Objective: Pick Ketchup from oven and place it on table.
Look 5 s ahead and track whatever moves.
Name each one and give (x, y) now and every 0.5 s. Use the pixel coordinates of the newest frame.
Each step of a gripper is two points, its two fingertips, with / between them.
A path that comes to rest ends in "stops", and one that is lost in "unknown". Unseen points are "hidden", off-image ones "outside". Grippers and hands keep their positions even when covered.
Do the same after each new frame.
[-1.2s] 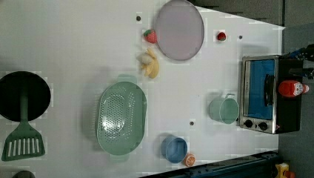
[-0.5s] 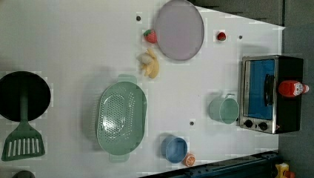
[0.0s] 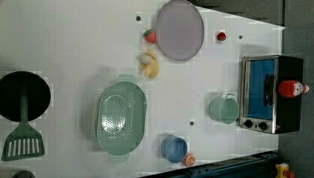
red ketchup bottle: (293, 89) (293, 89) (293, 89) (297, 89) (301, 89) (305, 88) (311, 69) (292, 54) (240, 74) (223, 78) (213, 84)
black robot gripper: outside outside (307, 78)/(307, 100) (304, 79)/(305, 99) (300, 80)/(302, 97) (297, 81)/(299, 96) outside (271, 55)/(282, 58) (227, 78)/(236, 81) (209, 82)/(219, 84) (203, 85)/(211, 88)

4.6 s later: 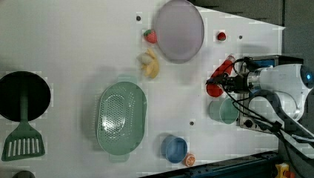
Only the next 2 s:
red ketchup bottle: (220, 77) (210, 86) stops
black robot gripper: (207, 81)/(216, 84) (202, 87)/(210, 90) (215, 85)/(226, 98) (273, 61)/(280, 82) outside

